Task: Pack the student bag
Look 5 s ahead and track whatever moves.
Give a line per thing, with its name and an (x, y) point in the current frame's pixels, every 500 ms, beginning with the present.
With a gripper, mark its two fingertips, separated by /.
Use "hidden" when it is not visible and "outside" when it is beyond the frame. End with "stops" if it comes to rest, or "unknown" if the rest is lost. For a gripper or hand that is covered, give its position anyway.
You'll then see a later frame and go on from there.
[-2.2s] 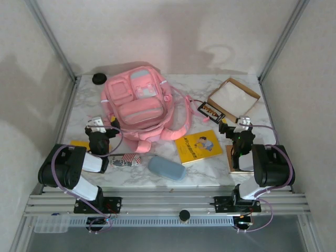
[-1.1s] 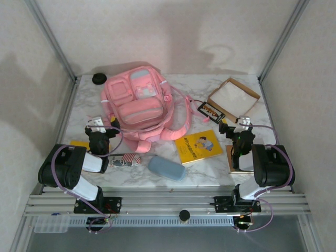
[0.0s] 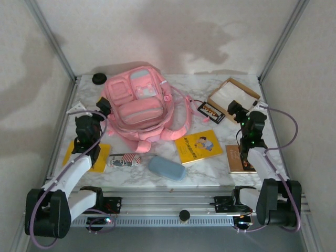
robot's left gripper: (86, 108)/(101, 98) (110, 116)/(119, 103) (123, 137)/(132, 123) (124, 141)/(133, 128) (118, 127)/(122, 121) (105, 112)/(111, 102) (108, 112)/(116, 100) (131, 114)/(140, 104) (138, 117)/(148, 108) (142, 117)/(152, 110) (148, 116)/(156, 111)
robot's right gripper: (235, 102)/(250, 111) (194, 102)/(208, 110) (168, 103)/(180, 107) (169, 105)/(173, 107) (169, 104)/(169, 104) (151, 115)/(155, 116) (167, 106)/(176, 109) (167, 108)/(176, 110) (167, 112)/(173, 114) (165, 108)/(166, 109) (162, 98)/(163, 99)

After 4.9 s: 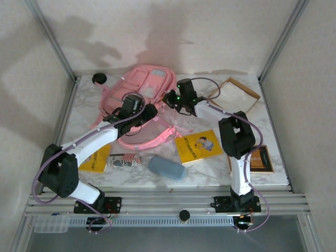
robot's left gripper: (146, 116)/(155, 110) (154, 115)/(163, 112) (154, 113)/(164, 113) (144, 116)/(155, 118) (147, 112)/(158, 114) (149, 106)/(157, 107) (153, 106)/(153, 106) (151, 111)/(151, 111) (152, 119)/(152, 119) (153, 113)/(159, 114) (150, 105)/(158, 105)
robot's right gripper: (163, 100)/(163, 100) (162, 94)/(162, 95) (162, 95)/(162, 95) (158, 97)/(158, 97) (154, 96)/(155, 97) (155, 95)/(155, 96) (155, 96)/(155, 96) (159, 94)/(159, 95) (163, 93)/(163, 93) (157, 93)/(158, 93) (157, 93)/(157, 93)

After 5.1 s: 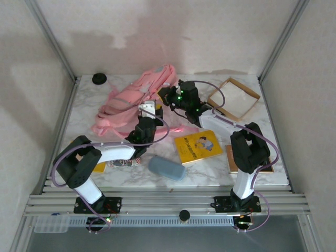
pink backpack: (135, 101) (135, 101) (135, 101) (140, 99) (144, 98) (144, 100) (145, 101) (148, 99) (151, 98) stops
robot's left gripper: (151, 104)/(158, 104) (153, 102)/(155, 102) (149, 108)/(150, 108) (143, 117)/(144, 117) (152, 116)/(152, 116) (155, 118)/(155, 118) (156, 120)/(156, 120) (143, 121)/(143, 121) (136, 124)/(136, 124) (141, 124)/(141, 124) (144, 124)/(144, 124)
robot's right gripper: (157, 93)/(157, 93) (156, 93)/(156, 93) (157, 93)/(158, 93) (165, 89)/(165, 89) (170, 88)/(176, 97) (165, 104)/(175, 116) (161, 113)/(163, 116) (168, 109)/(168, 109) (171, 97)/(178, 104) (160, 115)/(173, 126) (156, 119)/(163, 130)

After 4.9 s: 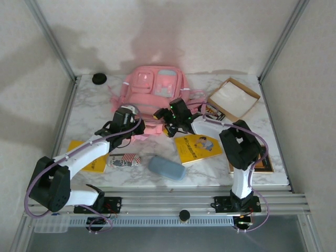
pink backpack: (153, 99) (154, 98) (155, 98) (155, 99) (154, 99) (154, 99) (154, 99) (152, 99) (150, 100) (147, 102) (145, 104)
robot's left gripper: (143, 124)/(143, 124) (141, 125)/(141, 125) (134, 122)/(134, 122) (134, 121)/(134, 121) (136, 121)/(136, 121) (136, 121)/(136, 121) (135, 121)/(135, 121) (121, 116)/(121, 116) (110, 109)/(110, 109) (108, 111)/(110, 109) (110, 110)/(120, 104)
robot's right gripper: (155, 118)/(163, 130) (159, 122)/(159, 122) (177, 116)/(177, 117) (179, 106)/(186, 109) (156, 115)/(163, 109) (145, 124)/(148, 115) (143, 124)/(143, 124) (144, 119)/(144, 119) (145, 118)/(145, 117) (144, 119)/(144, 112) (162, 107)/(170, 100)

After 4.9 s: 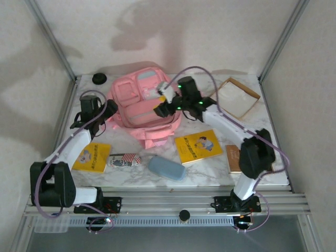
yellow book: (198, 146) (198, 146) (198, 146) (198, 146) (198, 147) (197, 146) (199, 139) (200, 136) stops
robot's left gripper: (105, 111)/(114, 104) (149, 121)/(160, 118) (184, 132)/(197, 133) (189, 129)/(201, 130) (186, 132)/(197, 134) (183, 139)/(194, 140) (185, 144)/(195, 144) (185, 135)/(195, 132) (183, 139)/(193, 136) stops
robot's right gripper: (154, 109)/(160, 101) (189, 122)/(203, 127) (200, 152)/(213, 163) (203, 152)/(213, 163) (206, 150)/(214, 159) (204, 142)/(212, 152) (206, 112)/(215, 122) (209, 131)/(220, 139) (203, 136)/(213, 141) (200, 136)/(209, 141) (201, 132)/(209, 136)

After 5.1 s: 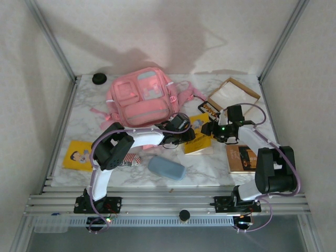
yellow book: (198, 134) (198, 134) (197, 134) (198, 129) (196, 110) (187, 103) (186, 100) (189, 98) (192, 97) (198, 100) (203, 104)
robot's left gripper: (184, 139)/(193, 136) (184, 139)/(193, 136) (184, 139)/(193, 136) (182, 136)/(192, 132) (171, 116)/(182, 108) (184, 111)/(188, 104) (184, 107)/(185, 106) (188, 105)/(189, 104) (188, 104)/(189, 103) (158, 97)/(168, 95) (155, 114)/(165, 121)
robot's right gripper: (201, 132)/(209, 136) (205, 134)/(208, 136) (207, 133)/(207, 134) (206, 128)/(207, 128) (208, 107)/(208, 107) (201, 103)/(201, 103) (200, 104)/(202, 106) (197, 105)/(200, 112) (200, 106)/(200, 106) (207, 107)/(208, 107) (211, 111)/(212, 112)

